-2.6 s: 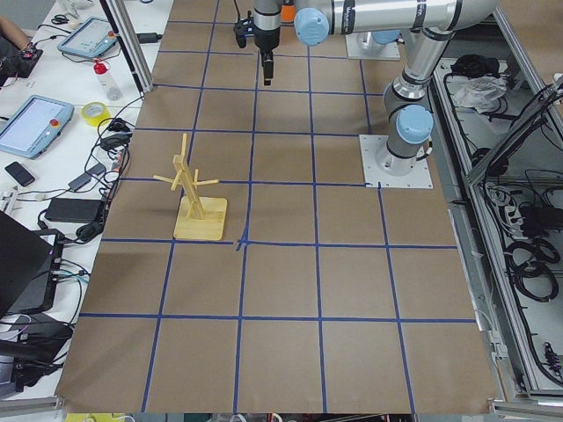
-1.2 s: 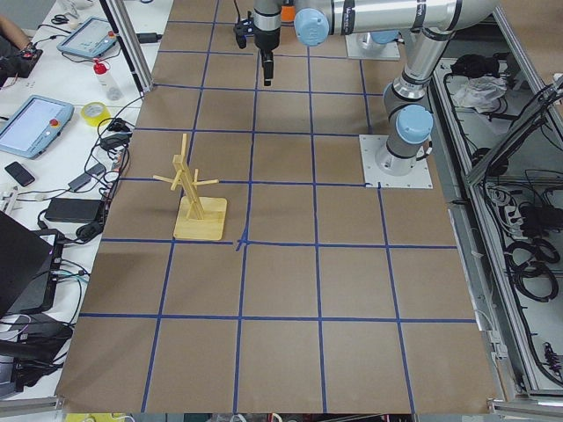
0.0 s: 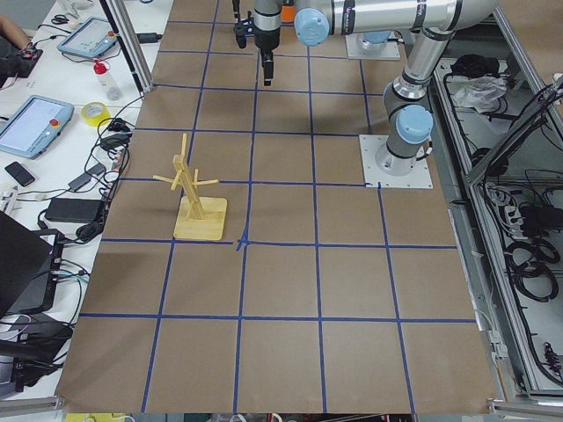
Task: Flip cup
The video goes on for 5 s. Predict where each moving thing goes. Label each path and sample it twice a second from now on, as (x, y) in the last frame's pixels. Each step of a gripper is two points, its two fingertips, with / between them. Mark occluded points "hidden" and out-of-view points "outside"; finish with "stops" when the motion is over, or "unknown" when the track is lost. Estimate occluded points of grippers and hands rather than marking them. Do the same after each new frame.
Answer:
light blue cup: hidden hidden hidden hidden hidden hidden hidden (240, 63) (242, 69) (246, 79) (249, 89)
robot's right gripper: (237, 19)/(237, 8) (237, 26)/(237, 15) (238, 32)/(238, 21) (240, 35)/(240, 24) (241, 38)/(241, 27) (240, 36)/(240, 26) (236, 36)/(232, 25) (243, 63)/(232, 54) (253, 87)/(238, 81) (259, 94)/(242, 91) (259, 99)/(242, 96)

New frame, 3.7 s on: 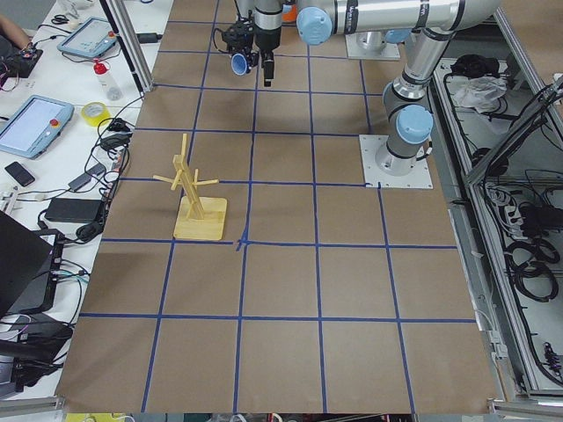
light blue cup: (240, 63) (244, 73) (247, 83) (251, 92) (251, 94) (250, 95) (248, 95) (247, 96) stops
robot's left gripper: (267, 87)/(264, 71) (267, 87)/(264, 71) (266, 88)/(263, 72) (266, 90)/(263, 74) (269, 91)/(266, 75) (273, 91)/(270, 75) (271, 93)/(269, 77) (255, 96)/(253, 77) (235, 99)/(234, 78) (235, 101)/(234, 80) (240, 102)/(239, 83)
robot's right gripper: (248, 74)/(234, 65) (255, 90)/(239, 85) (259, 97)/(242, 94) (260, 100)/(243, 97) (260, 99)/(243, 96) (260, 97)/(241, 92) (257, 72)/(238, 65) (264, 21)/(248, 13) outside outside outside

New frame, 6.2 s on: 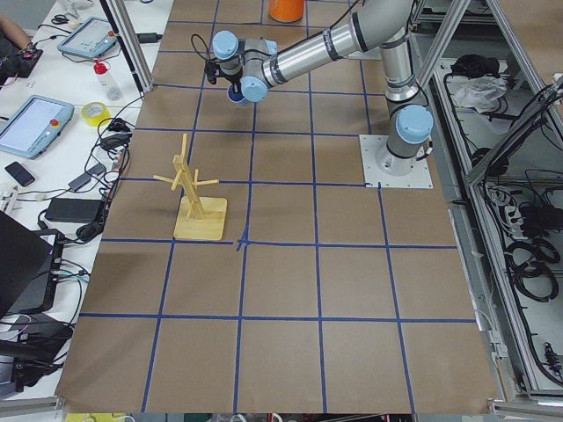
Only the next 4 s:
light blue cup: (238, 92) (223, 106) (209, 120) (209, 132) (209, 142) stops
robot's left gripper: (237, 88)/(237, 87) (226, 94)/(226, 93) (211, 112)/(211, 112) (207, 130)/(207, 129) (208, 135)/(209, 130) (213, 122)/(217, 106) (236, 93)/(239, 77) (258, 75)/(259, 58) (270, 73)/(270, 55)

